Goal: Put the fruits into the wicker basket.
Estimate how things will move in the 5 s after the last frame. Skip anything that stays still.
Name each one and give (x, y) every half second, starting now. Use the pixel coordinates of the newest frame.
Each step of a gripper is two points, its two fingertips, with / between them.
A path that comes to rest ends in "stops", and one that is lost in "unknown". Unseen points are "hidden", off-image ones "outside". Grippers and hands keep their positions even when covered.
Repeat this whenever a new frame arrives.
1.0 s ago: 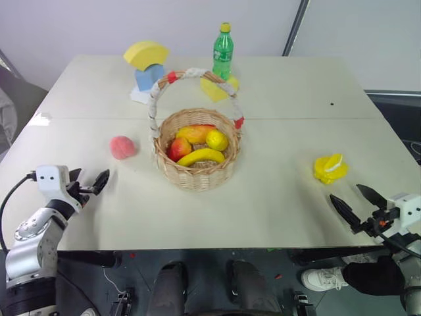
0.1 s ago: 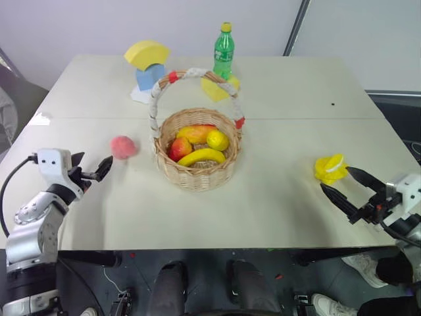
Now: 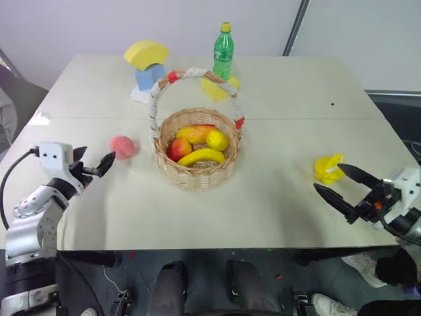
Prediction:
pink peach: (122, 147) (121, 147) (121, 147) (142, 152) (181, 160) (203, 165) stops
yellow starfruit: (330, 169) (330, 169) (330, 169) (330, 169) (330, 169) (331, 168) (332, 167) (314, 160) (258, 153) (201, 147) (176, 151)
left gripper: (87, 146)/(115, 151) (101, 142)/(123, 148) (116, 137)/(131, 144) (140, 132)/(155, 144) (178, 124)/(195, 145) (207, 124)/(223, 152) (221, 140)/(235, 171) (214, 147)/(229, 177) (188, 145)/(204, 171) (162, 143)/(180, 165) (158, 139)/(177, 160)
right gripper: (313, 183)/(337, 165) (279, 185)/(298, 158) (245, 187)/(258, 152) (255, 178)/(272, 147) (285, 165)/(309, 144) (314, 157)/(346, 147) (314, 163)/(348, 155) (299, 161)/(327, 150) (247, 158)/(272, 138) (196, 155)/(217, 126) (221, 129)/(244, 111)

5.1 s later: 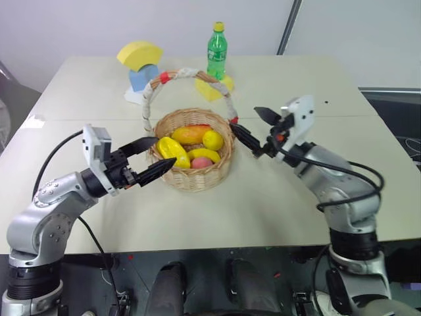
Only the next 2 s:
pink peach: (202, 165) (199, 151) hidden hidden hidden
yellow starfruit: (173, 153) (174, 130) (275, 93) (330, 110) (330, 113)
wicker basket: (191, 142) (194, 128) (289, 94) (341, 113) (339, 115)
left gripper: (159, 138)/(177, 159) (160, 138)/(178, 157) (173, 131)/(191, 151) (178, 127)/(196, 148) (142, 144)/(162, 161)
right gripper: (230, 123)/(254, 108) (233, 117)/(241, 115) (334, 91)/(344, 89) (376, 122)/(390, 119) (345, 154)/(375, 147)

